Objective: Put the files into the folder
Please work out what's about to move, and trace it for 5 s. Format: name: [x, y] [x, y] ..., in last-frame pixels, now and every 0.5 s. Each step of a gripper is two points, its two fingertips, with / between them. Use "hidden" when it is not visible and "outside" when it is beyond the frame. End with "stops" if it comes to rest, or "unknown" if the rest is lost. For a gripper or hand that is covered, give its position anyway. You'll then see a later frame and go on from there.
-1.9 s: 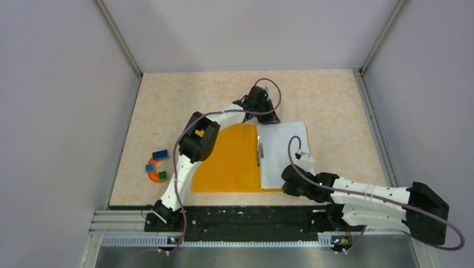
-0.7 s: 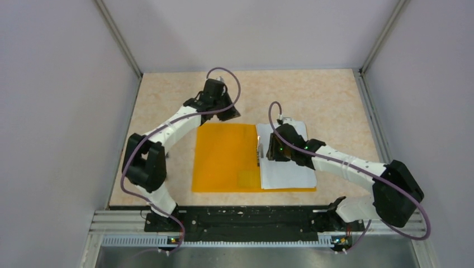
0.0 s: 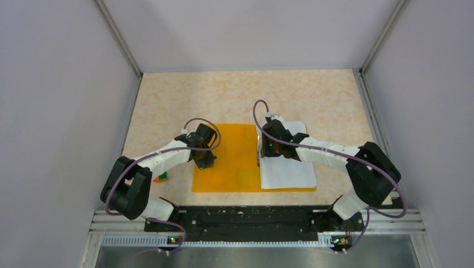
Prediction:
orange folder: [254, 158] [254, 158] [254, 158] [255, 158] [254, 156] [252, 152] [251, 148] stops
white paper sheets: [285, 155] [285, 155] [285, 155] [285, 155] [285, 151] [282, 144] [278, 137] stops
robot's left gripper: [211, 165]/[211, 165] [211, 167]/[211, 167] [211, 167]/[211, 167] [212, 167]/[212, 167] [212, 167]/[212, 167] [214, 166]/[214, 166] [223, 164]/[223, 164] [227, 162]/[227, 162] stops
robot's right gripper: [262, 152]/[266, 151] [261, 152]/[264, 152] [261, 154]/[262, 154] [261, 156]/[262, 156] [262, 159]/[263, 158] [261, 155]/[262, 155] [259, 144]/[260, 144] [259, 144]/[261, 144] [260, 145]/[263, 144] [256, 132]/[259, 131] [250, 134]/[251, 133]

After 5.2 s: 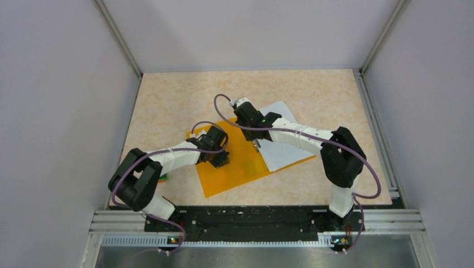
white paper sheets: [278, 136] [278, 136] [278, 136] [278, 136] [278, 136] [280, 138] [282, 140] [284, 143] [285, 146] stops
robot's left gripper: [228, 162]/[228, 162] [228, 162]/[228, 162] [228, 162]/[228, 162] [228, 162]/[228, 162] [228, 162]/[228, 162] [228, 162]/[228, 162] [229, 162]/[229, 162] [230, 161]/[230, 161] [228, 161]/[234, 155] [209, 164]/[221, 155] [207, 164]/[220, 156]
robot's right gripper: [248, 134]/[250, 134] [249, 134]/[251, 133] [249, 131]/[250, 131] [250, 134]/[251, 133] [251, 135]/[252, 134] [251, 134]/[253, 133] [254, 139]/[255, 139] stops

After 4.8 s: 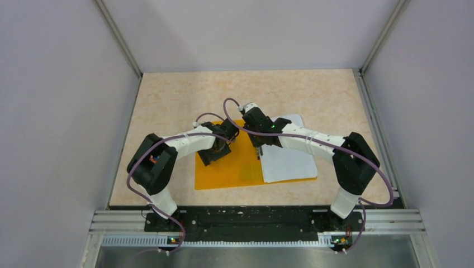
robot's right gripper: [255, 141]/[257, 140] [255, 141]/[256, 141] [260, 147]/[261, 147] [260, 149]/[260, 149] [260, 152]/[260, 152] [259, 154]/[259, 154] [258, 154]/[258, 154] [258, 152]/[259, 152] [258, 147]/[258, 147] stops

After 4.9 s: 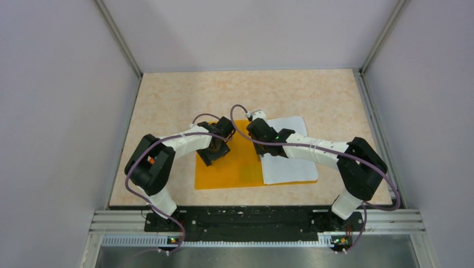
robot's left gripper: [210, 166]/[222, 158] [210, 166]/[222, 158] [210, 166]/[222, 158] [210, 166]/[222, 158] [211, 166]/[222, 158] [211, 166]/[222, 159] [211, 166]/[222, 159] [211, 166]/[222, 159] [211, 166]/[222, 159] [211, 164]/[227, 155] [191, 149]/[209, 139]
robot's right gripper: [260, 147]/[260, 147] [260, 147]/[261, 147] [260, 147]/[261, 147] [261, 153]/[261, 153] [260, 156]/[261, 156] [259, 159]/[259, 159] [259, 160]/[259, 160] [259, 160]/[259, 160] [263, 163]/[263, 162] [259, 154]/[271, 151] [256, 152]/[268, 149]

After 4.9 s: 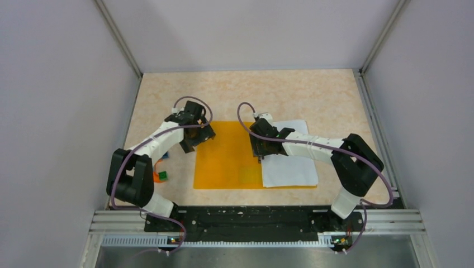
orange folder: [255, 155] [255, 153] [256, 151] [255, 149] [255, 146] [254, 144] [256, 144] [259, 144] [261, 146] [263, 150] [263, 151]
white paper sheets: [287, 153] [287, 151] [287, 149] [284, 148] [280, 147] [273, 147] [270, 148] [267, 149] [265, 150] hidden hidden
robot's left gripper: [195, 150]/[212, 139] [193, 153]/[209, 143] [196, 155]/[212, 145] [198, 154]/[215, 145] [211, 141]/[225, 132] [224, 131]/[238, 126] [234, 130]/[248, 125] [255, 127]/[270, 126] [266, 135]/[279, 134] [268, 145]/[281, 143] [261, 140]/[276, 139]
robot's right gripper: [256, 152]/[269, 149] [258, 150]/[262, 149] [260, 147]/[264, 147] [260, 147]/[264, 147] [260, 146]/[264, 146] [243, 149]/[244, 149] [241, 145]/[246, 145] [265, 119]/[278, 121] [289, 115]/[308, 119] [288, 124]/[308, 127] [285, 126]/[305, 129]

